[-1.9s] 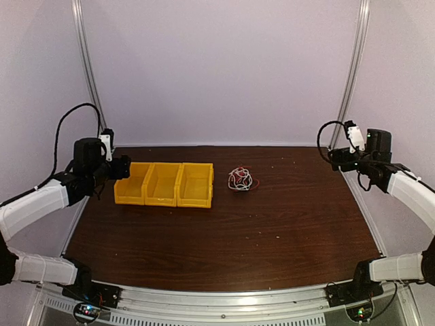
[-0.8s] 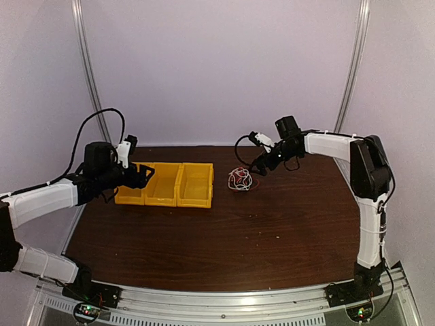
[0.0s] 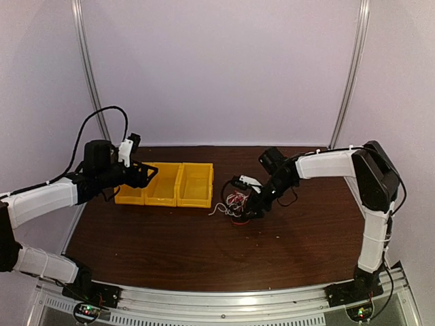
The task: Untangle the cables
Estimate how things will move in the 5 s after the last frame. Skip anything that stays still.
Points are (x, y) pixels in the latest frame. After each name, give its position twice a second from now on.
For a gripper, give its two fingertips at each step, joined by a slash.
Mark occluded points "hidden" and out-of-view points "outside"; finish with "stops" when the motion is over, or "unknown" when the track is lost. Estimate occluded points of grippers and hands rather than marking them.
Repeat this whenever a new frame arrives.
long red cable: (238, 207) (231, 214) (231, 214) (232, 215) (226, 219) (218, 225) (226, 241) (226, 242) (226, 242) (226, 242) (218, 228)
short white cable: (227, 207) (228, 208) (228, 209) (228, 209) (224, 215) (218, 223) (223, 236) (223, 236) (225, 236) (223, 236) (207, 232)
thin white cable: (235, 204) (234, 210) (234, 211) (235, 212) (229, 217) (220, 225) (229, 240) (228, 241) (228, 241) (228, 241) (218, 235)
short red cable: (237, 200) (235, 207) (235, 208) (235, 209) (229, 215) (219, 224) (227, 240) (226, 241) (226, 241) (226, 241) (217, 234)
dark green cable: (238, 209) (233, 214) (233, 214) (233, 214) (228, 219) (219, 227) (227, 242) (226, 242) (226, 242) (226, 242) (217, 235)
robot's left gripper: (142, 165)/(158, 170) (162, 174)/(176, 183) (174, 185)/(186, 194) (172, 186)/(184, 193) (172, 186)/(185, 193) (197, 199)/(210, 209) (203, 202)/(212, 211) (214, 216)/(219, 220) (220, 215)/(225, 218) (223, 218)/(223, 218) (210, 187)/(210, 187)
robot's right gripper: (241, 219)/(246, 209) (245, 222)/(244, 209) (250, 196)/(252, 185) (240, 201)/(241, 191) (237, 200)/(237, 200) (228, 205)/(228, 205) (230, 224)/(230, 223) (228, 222)/(228, 222) (228, 222)/(227, 221) (227, 223)/(226, 219) (220, 227)/(221, 224)

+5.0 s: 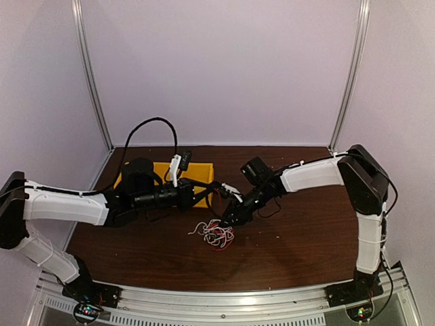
long red cable: (219, 230) (201, 200) (149, 155) (161, 170) (193, 194) (184, 182) (158, 147) (141, 122) (150, 105) (112, 124) (54, 148)
short white cable: (207, 232) (200, 231) (145, 197) (151, 213) (190, 240) (194, 244) (191, 247) (209, 237) (236, 218) (255, 203) (265, 195)
thin white cable: (218, 235) (209, 229) (153, 190) (159, 205) (196, 231) (197, 234) (194, 236) (209, 224) (240, 205) (259, 192) (268, 184)
short red cable: (217, 234) (209, 231) (153, 194) (161, 206) (198, 230) (199, 231) (196, 232) (210, 219) (242, 201) (260, 190) (267, 186)
dark green cable: (217, 236) (209, 231) (154, 195) (160, 208) (196, 233) (198, 234) (195, 234) (210, 226) (242, 208) (261, 193) (269, 185)
robot's left gripper: (212, 188)/(212, 188) (173, 136)/(173, 136) (112, 28)/(112, 28) (155, 85)/(155, 85) (170, 106)/(170, 106) (164, 100)/(164, 100) outside outside outside outside outside
robot's right gripper: (220, 226)/(221, 223) (220, 229)/(220, 227) (223, 228)/(223, 228) (225, 191)/(225, 180) (203, 199)/(205, 187) (185, 227)/(185, 222) (186, 230)/(187, 229) (209, 224)/(209, 224) (247, 204)/(247, 204) (264, 196)/(264, 196) (279, 186)/(279, 186)

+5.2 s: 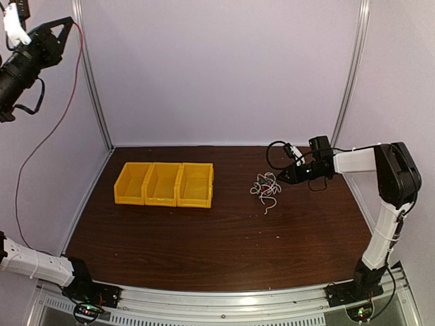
long red cable: (39, 148) (123, 160) (169, 230) (153, 241) (154, 245) (161, 247) (186, 248) (196, 238) (192, 238) (190, 238) (190, 232)
robot's left gripper: (72, 20)/(72, 20) (132, 40)/(132, 40) (167, 165)/(167, 165) (152, 209)/(153, 210) (149, 221)/(149, 221) (148, 230)/(148, 230) (138, 222)/(153, 222) (154, 242)/(168, 246) (157, 234)/(167, 236) (150, 246)/(161, 248) (172, 229)/(173, 229)
robot's right gripper: (278, 177)/(281, 176) (260, 159)/(265, 153) (247, 179)/(249, 171) (201, 238)/(198, 226) (187, 247)/(188, 232) (186, 252)/(187, 249) (233, 237)/(233, 237) (254, 227)/(254, 226) (255, 225)/(255, 225) (254, 224)/(254, 224) (239, 220)/(239, 220)

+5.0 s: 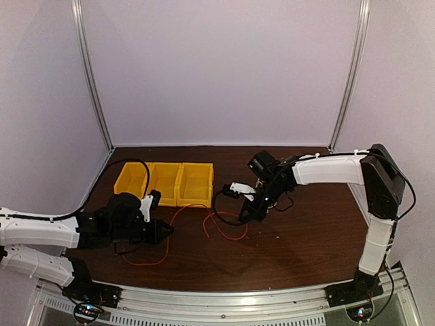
long red cable: (190, 232) (188, 227) (187, 228) (185, 223) (170, 186) (145, 158) (132, 157) (132, 170) (130, 177) (132, 181) (133, 180)
robot's left gripper: (172, 229)/(173, 229) (195, 216)/(196, 216) (205, 211)/(209, 211) (205, 212)/(206, 212) (192, 192)/(192, 192) (148, 136)/(148, 136) (151, 146)/(151, 146) (140, 154)/(140, 154) (132, 164)/(133, 164) (139, 176)/(139, 176) (136, 176)/(142, 175)
robot's right gripper: (239, 220)/(239, 220) (213, 221)/(213, 221) (207, 222)/(208, 222) (207, 222)/(207, 222) (222, 210)/(223, 205) (270, 187)/(272, 183) (279, 194)/(281, 188) (279, 196)/(282, 190) stops

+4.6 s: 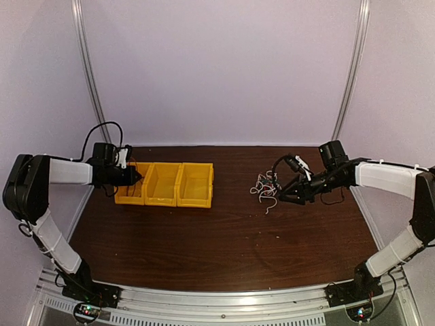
short white cable: (264, 195) (264, 195) (264, 195) (264, 195) (262, 197) (252, 209) (248, 216) (249, 215) (249, 215) (249, 215) (247, 209)
thin white cable: (268, 183) (268, 183) (268, 183) (268, 183) (267, 185) (265, 202) (264, 211) (263, 211) (263, 211) (263, 211) (265, 207)
short red cable: (267, 186) (267, 186) (267, 186) (267, 186) (266, 187) (266, 200) (265, 205) stops
dark green cable: (268, 184) (268, 184) (268, 184) (268, 184) (268, 185) (265, 198) (263, 203) stops
robot's left gripper: (140, 177)/(141, 177) (134, 175)/(141, 174) (117, 147)/(130, 146) (126, 158)/(137, 159) (148, 166)/(158, 169) (176, 181)/(184, 185) (225, 217)/(233, 221) (241, 214)/(248, 215) (245, 216)/(248, 216) (244, 218)/(252, 216) (244, 218)/(244, 218)
robot's right gripper: (279, 198)/(282, 192) (279, 198)/(282, 192) (284, 191)/(287, 186) (284, 180)/(291, 176) (272, 191)/(278, 186) (265, 204)/(265, 203) (262, 207)/(263, 206) (261, 208)/(262, 207) (261, 209)/(262, 208) (261, 208)/(261, 207) (266, 200)/(267, 199)

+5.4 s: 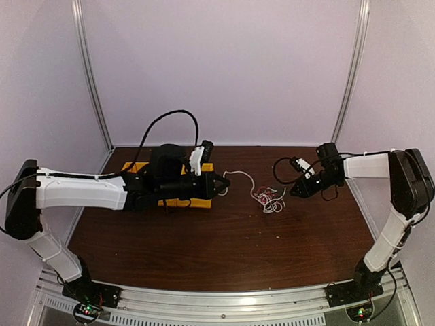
short white cable: (241, 183) (199, 190) (185, 168) (173, 162) (165, 183) (164, 191) (162, 191) (162, 191) (162, 191) hidden hidden
thin white cable: (271, 201) (270, 196) (269, 196) (269, 196) (269, 196) (269, 196) (269, 196) (269, 196) (270, 197) (263, 210) (258, 230)
short red cable: (266, 197) (267, 194) (267, 194) (267, 194) (267, 194) (267, 194) (267, 194) (267, 194) (267, 195) (263, 208) (259, 227)
dark green cable: (271, 198) (273, 196) (273, 196) (273, 196) (273, 196) (273, 196) (273, 196) (273, 196) (272, 196) (259, 212) (244, 236)
robot's left gripper: (228, 183)/(228, 183) (220, 171)/(220, 172) (185, 139)/(185, 139) (157, 141)/(157, 141) (158, 168)/(158, 168) (169, 182)/(169, 182) (162, 175)/(172, 175) (164, 145)/(175, 147) (190, 178)/(199, 183) (205, 195)/(213, 201) (232, 220)/(238, 227)
robot's right gripper: (290, 193)/(294, 191) (254, 192)/(258, 175) (261, 193)/(264, 178) (276, 199)/(282, 183) (275, 202)/(282, 186) (275, 203)/(282, 186) (275, 203)/(281, 187) (271, 189)/(277, 177) (269, 196)/(271, 193) (270, 196)/(270, 196) (266, 222)/(266, 221)

